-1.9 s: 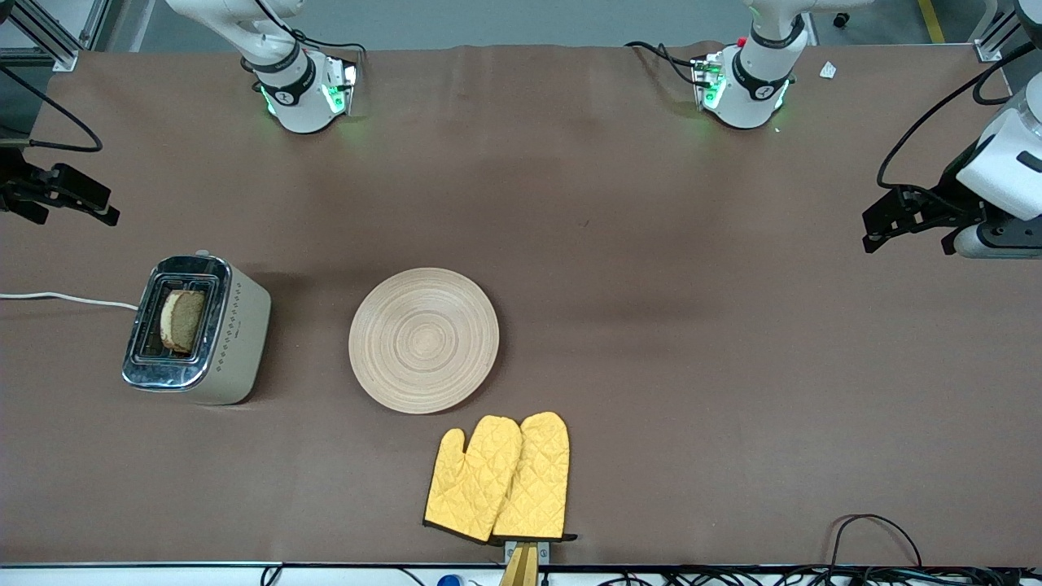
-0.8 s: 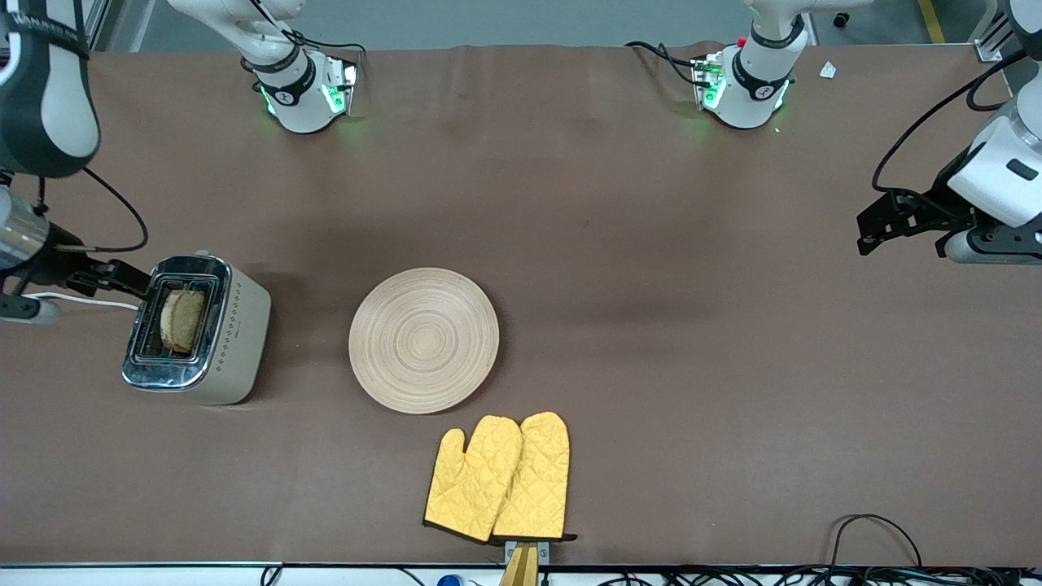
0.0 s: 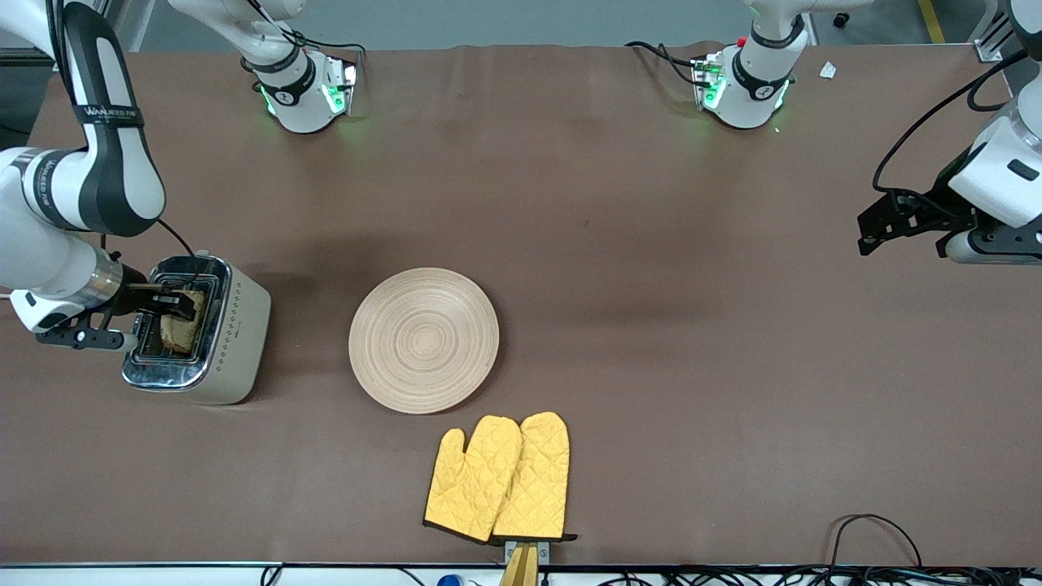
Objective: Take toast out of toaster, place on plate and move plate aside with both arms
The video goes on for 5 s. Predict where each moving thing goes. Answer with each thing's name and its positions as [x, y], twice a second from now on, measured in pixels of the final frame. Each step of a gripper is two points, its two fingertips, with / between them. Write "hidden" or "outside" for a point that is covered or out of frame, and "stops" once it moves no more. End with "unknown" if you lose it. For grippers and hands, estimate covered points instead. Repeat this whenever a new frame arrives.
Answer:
slice of toast: [181, 322] [179, 322] [228, 322] [277, 322] [374, 334] [433, 344] [411, 350] stops
robot's left gripper: [865, 250]/[936, 252] [864, 250]/[936, 252] [865, 250]/[936, 252] [866, 250]/[937, 252] [866, 250]/[938, 252] [866, 250]/[938, 252] [866, 250]/[938, 252] [851, 248]/[920, 250] [753, 278]/[802, 285] [621, 347]/[656, 343] [523, 340]/[555, 336]
robot's right gripper: [161, 313]/[191, 315] [167, 314]/[173, 314] [137, 290]/[144, 290] [254, 309]/[260, 309] [412, 322]/[417, 323] [418, 337]/[423, 338] [383, 341]/[388, 342] [373, 340]/[384, 342] [334, 332]/[371, 341] [254, 317]/[300, 325] [138, 277]/[193, 282]

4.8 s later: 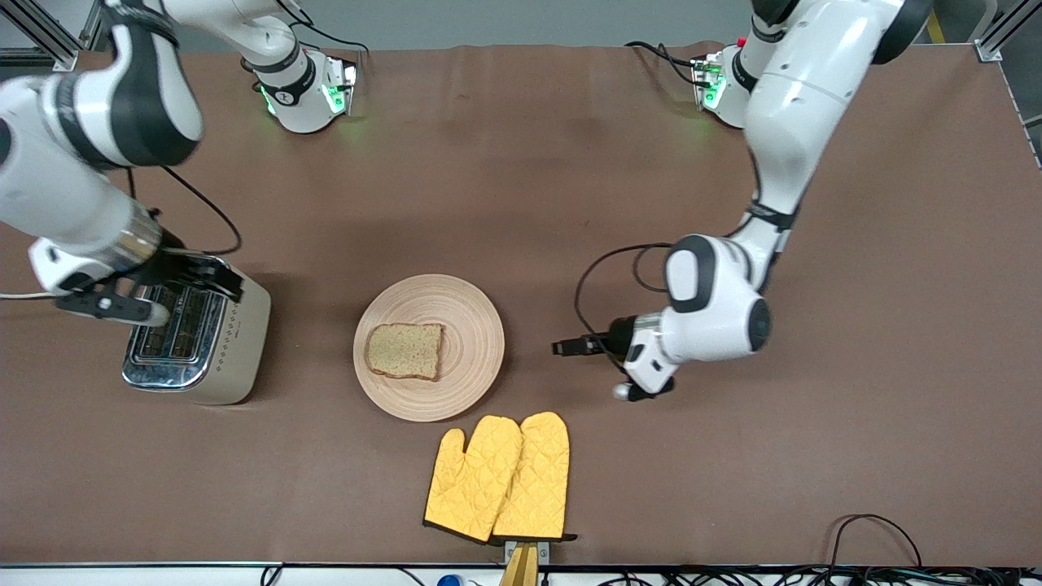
slice of toast: [404, 350] [404, 350] [404, 350] [404, 350] [399, 352] [418, 367] [501, 375] [614, 376] [694, 371] [728, 361] [725, 360]
round wooden plate: [428, 347] [428, 347] [428, 347] [428, 347] [423, 348] [441, 364] [526, 373] [643, 375] [725, 371] [758, 361] [752, 358]
robot's left gripper: [555, 349]/[587, 344] [503, 335]/[533, 332] [482, 337]/[512, 335] [473, 340]/[496, 339] [476, 340]/[480, 340] [488, 357]/[492, 358] [559, 375]/[562, 376] [712, 385]/[714, 387] [803, 378]/[804, 379] [817, 363]/[817, 365] [816, 357]/[817, 360]
robot's right gripper: [187, 290]/[239, 298] [82, 253]/[141, 256] [38, 230]/[106, 233] [30, 230]/[99, 232] [15, 228]/[85, 231] [28, 230]/[99, 231] [24, 230]/[96, 231] [21, 230]/[92, 231] [21, 230]/[93, 231] stops

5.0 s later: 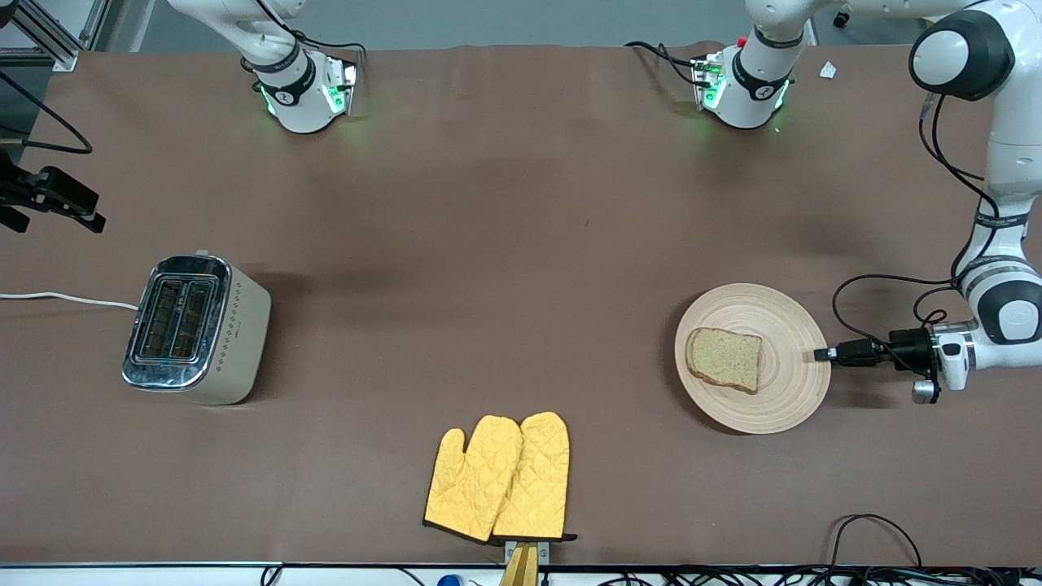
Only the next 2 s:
robot's left gripper: [816, 356]/[818, 360] [904, 343]/[930, 362] [868, 320]/[925, 341] [884, 255]/[953, 272] [895, 248]/[968, 255]

